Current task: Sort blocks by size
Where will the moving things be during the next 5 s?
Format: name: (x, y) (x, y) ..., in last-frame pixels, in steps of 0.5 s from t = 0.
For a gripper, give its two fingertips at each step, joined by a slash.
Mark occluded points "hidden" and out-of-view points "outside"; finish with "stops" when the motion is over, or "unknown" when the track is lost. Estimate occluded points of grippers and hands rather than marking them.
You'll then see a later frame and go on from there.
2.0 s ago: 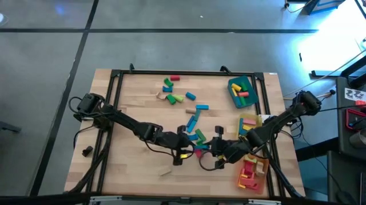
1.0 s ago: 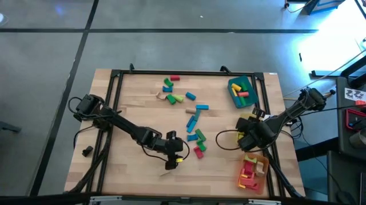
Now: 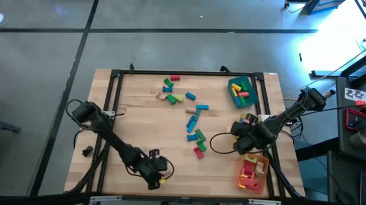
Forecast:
plain wooden rectangular block: hidden hidden hidden hidden hidden (202, 148) (208, 144) (208, 144) (210, 139) hidden hidden
robot's left gripper: (165, 168)/(165, 174) (165, 166)/(165, 172) (164, 167)/(165, 174) (164, 168)/(165, 173) (178, 162)/(178, 164) (203, 148)/(203, 149) (207, 144)/(207, 147) (208, 145)/(208, 147) (209, 138)/(209, 144) (201, 125)/(202, 132) (180, 102)/(181, 108)
robot's right gripper: (237, 133)/(239, 130) (233, 136)/(235, 132) (233, 136)/(235, 133) (229, 139)/(230, 135) (217, 146)/(217, 142) (214, 148)/(214, 143) (209, 146)/(210, 141) (209, 146)/(209, 143) (209, 141)/(209, 138) (233, 118)/(234, 116) (245, 121)/(247, 119)

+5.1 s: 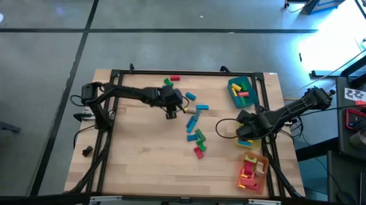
robot's left gripper: (175, 99)/(176, 105) (162, 91)/(161, 97) (161, 92)/(160, 97) (162, 93)/(160, 98) (163, 94)/(161, 99) (165, 99)/(164, 102) (168, 103)/(168, 104) (166, 101)/(167, 106) (167, 101)/(167, 108) (163, 96)/(166, 101) (162, 99)/(164, 104)
robot's right gripper: (247, 122)/(248, 120) (247, 123)/(250, 120) (242, 126)/(246, 122) (241, 126)/(245, 122) (240, 127)/(244, 123) (237, 128)/(240, 124) (223, 131)/(226, 127) stops

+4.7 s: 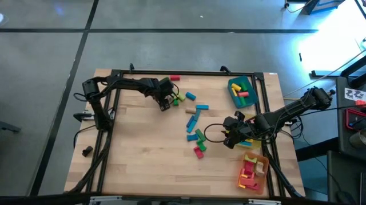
plain wooden arch block: hidden hidden hidden hidden hidden (193, 140) (196, 139) (198, 138) (200, 137) stops
robot's left gripper: (163, 96)/(166, 102) (163, 100)/(165, 104) (172, 104)/(173, 108) (187, 129)/(186, 132) (190, 142)/(188, 146) (191, 142)/(189, 146) (192, 140)/(191, 145) (194, 138)/(192, 143) stops
robot's right gripper: (222, 131)/(224, 127) (222, 131)/(224, 127) (218, 132)/(219, 127) (209, 133)/(209, 127) (201, 144)/(199, 138) (200, 147)/(199, 141) (198, 142)/(198, 130) (198, 143)/(199, 130) (197, 142)/(198, 130) (197, 141)/(197, 134) (198, 145)/(198, 140)

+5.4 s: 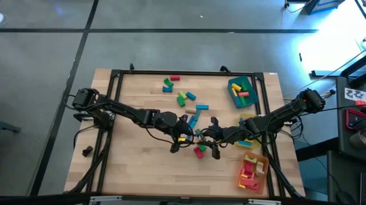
plain wooden arch block: (202, 138) hidden hidden hidden hidden (254, 181) stops
robot's left gripper: (195, 137)/(194, 142) (196, 132)/(194, 141) (190, 129)/(189, 138) (190, 111)/(191, 120) (175, 91)/(178, 98) (167, 81)/(169, 89) (167, 85)/(167, 92) (166, 87)/(167, 94) (165, 88)/(168, 94) (166, 87)/(170, 93) (165, 91)/(167, 97)
robot's right gripper: (198, 145)/(198, 140) (201, 146)/(201, 141) (235, 160)/(236, 155) (253, 172)/(255, 166) (247, 171)/(251, 161) (243, 167)/(247, 158) stops

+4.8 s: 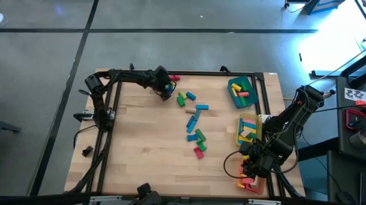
blue arch block: (169, 88) (170, 89) (176, 98) (188, 117) (196, 132) (202, 138) (203, 136) (202, 136) (202, 138) (210, 143) hidden
lime green cylinder: (182, 95) (182, 95) (182, 96) (182, 97) (179, 97) (176, 100) (172, 102) (169, 104) (164, 107) (160, 109) hidden
green rectangular block: (181, 101) (181, 101) (185, 106) stops
robot's left gripper: (165, 89)/(168, 95) (166, 92)/(167, 95) (172, 100)/(173, 102) (188, 118)/(188, 120) (194, 133)/(194, 137) (200, 138)/(199, 143) (203, 134)/(202, 139) (202, 135)/(201, 140) (200, 135)/(199, 144) (181, 123)/(182, 131) (164, 114)/(168, 120)
robot's right gripper: (242, 166)/(245, 157) (238, 162)/(242, 153) (229, 150)/(232, 139) (223, 143)/(227, 133) (213, 139)/(217, 130) (208, 144)/(209, 133) (204, 143)/(205, 132) (202, 139)/(203, 133) (203, 142)/(204, 137) (220, 155)/(221, 150) (253, 173)/(254, 168)

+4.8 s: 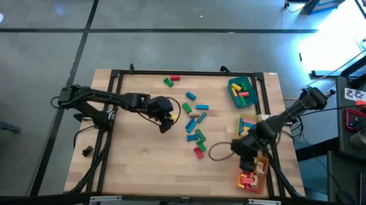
lime green cylinder: hidden hidden (141, 121) (139, 124) (149, 122) (173, 118) (182, 117) (187, 116) (192, 116) (194, 116) (195, 116)
robot's left gripper: (171, 116)/(174, 123) (143, 114)/(150, 118) (133, 120)/(141, 120) (134, 125)/(142, 125) (140, 124)/(144, 125) (176, 117)/(178, 118) (190, 113)/(190, 116) (196, 114)/(196, 118) (196, 115)/(195, 120) (196, 114)/(195, 119) (199, 116)/(199, 122)
robot's right gripper: (245, 167)/(246, 163) (255, 177)/(255, 167) (248, 172)/(249, 163) (246, 171)/(247, 161) (239, 164)/(240, 155) (232, 157)/(234, 148) (215, 137)/(220, 128) (198, 127)/(202, 118) (193, 125)/(195, 116) (191, 122)/(193, 113) (188, 123)/(190, 116)

